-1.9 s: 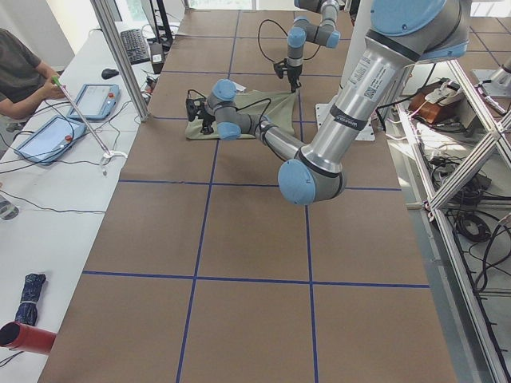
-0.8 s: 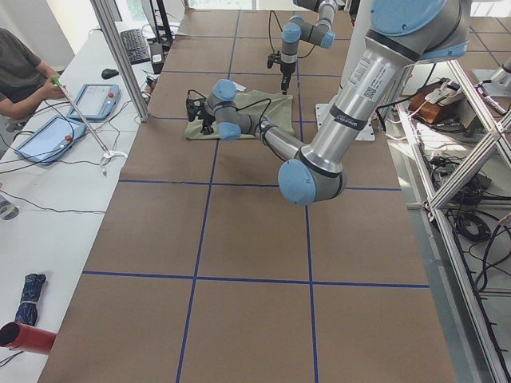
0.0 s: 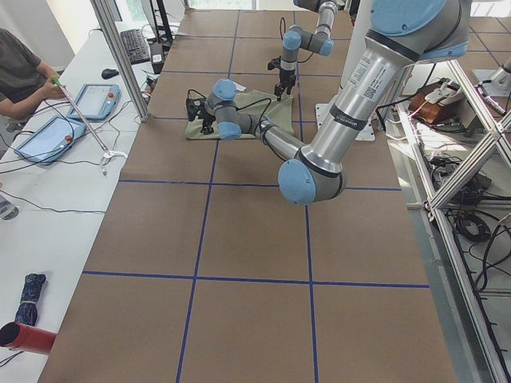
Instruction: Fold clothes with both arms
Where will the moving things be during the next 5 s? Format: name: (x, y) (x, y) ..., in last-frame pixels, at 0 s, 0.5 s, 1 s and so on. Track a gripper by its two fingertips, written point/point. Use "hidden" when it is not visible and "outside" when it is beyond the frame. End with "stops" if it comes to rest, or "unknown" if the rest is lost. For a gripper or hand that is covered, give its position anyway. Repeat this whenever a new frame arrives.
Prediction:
olive green shirt: (240, 116) (240, 116) (240, 116) (240, 116) (240, 116) (240, 116) (240, 116) (240, 116) (240, 116) (239, 115) (254, 114)
robot's left gripper: (202, 132)/(200, 119) (202, 132)/(200, 119) (202, 132)/(200, 120) (202, 132)/(200, 120) (205, 130)/(203, 117) (243, 121)/(238, 110) (276, 132)/(270, 122) (288, 135)/(281, 126) (295, 136)/(289, 129) (290, 128)/(289, 127) (309, 111)/(309, 111)
robot's right gripper: (280, 102)/(288, 96) (279, 102)/(288, 97) (280, 102)/(285, 99) (278, 101)/(279, 100) (276, 97)/(277, 97) (277, 94)/(278, 94) (278, 94)/(279, 93) (278, 94)/(279, 93) (278, 93)/(279, 93) (279, 93)/(280, 92) (294, 89)/(295, 88)

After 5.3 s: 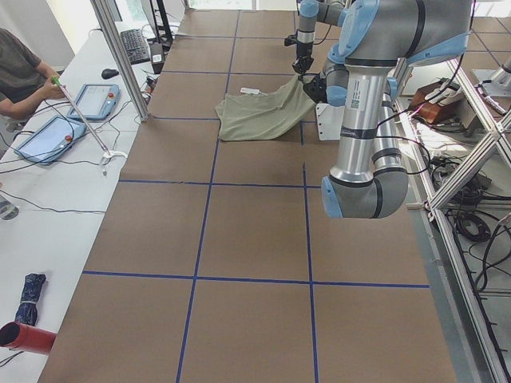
olive green shirt: (263, 113) (255, 115) (250, 116) (246, 117) (244, 117) stops
robot's left gripper: (317, 102)/(317, 101) (281, 94)/(281, 93) (246, 105)/(246, 104) (223, 119)/(223, 119) (198, 132)/(196, 125) (202, 131)/(200, 122) (197, 134)/(197, 125) (195, 136)/(195, 127) (195, 135)/(195, 126) (196, 136)/(196, 127) (197, 154)/(198, 145)
robot's right gripper: (301, 81)/(302, 81) (278, 74)/(279, 74) (254, 79)/(256, 79) (239, 90)/(240, 89) (209, 87)/(217, 82) (215, 83)/(223, 77) (240, 96)/(242, 94) (243, 106)/(243, 106) (226, 102)/(226, 102) (212, 86)/(212, 86) (212, 64)/(212, 64)

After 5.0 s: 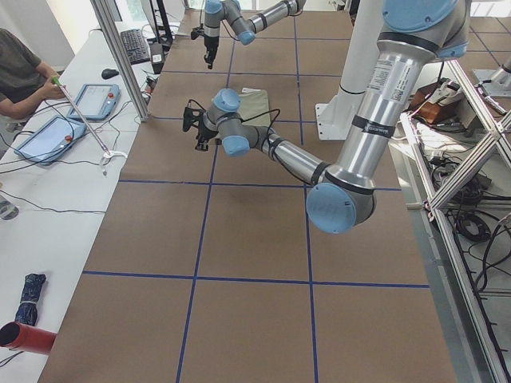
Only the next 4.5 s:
robot's left gripper: (197, 153)/(198, 143) (192, 192)/(197, 182) (184, 232)/(191, 220) (188, 243)/(199, 219) (200, 250)/(209, 223) (203, 252)/(212, 226) (210, 256)/(218, 229) (217, 258)/(222, 231) (216, 255)/(221, 228) (214, 247)/(220, 220)
robot's right gripper: (212, 65)/(212, 65) (221, 37)/(221, 37) (241, 24)/(241, 22) (247, 19)/(247, 13) (248, 14)/(249, 8) stops

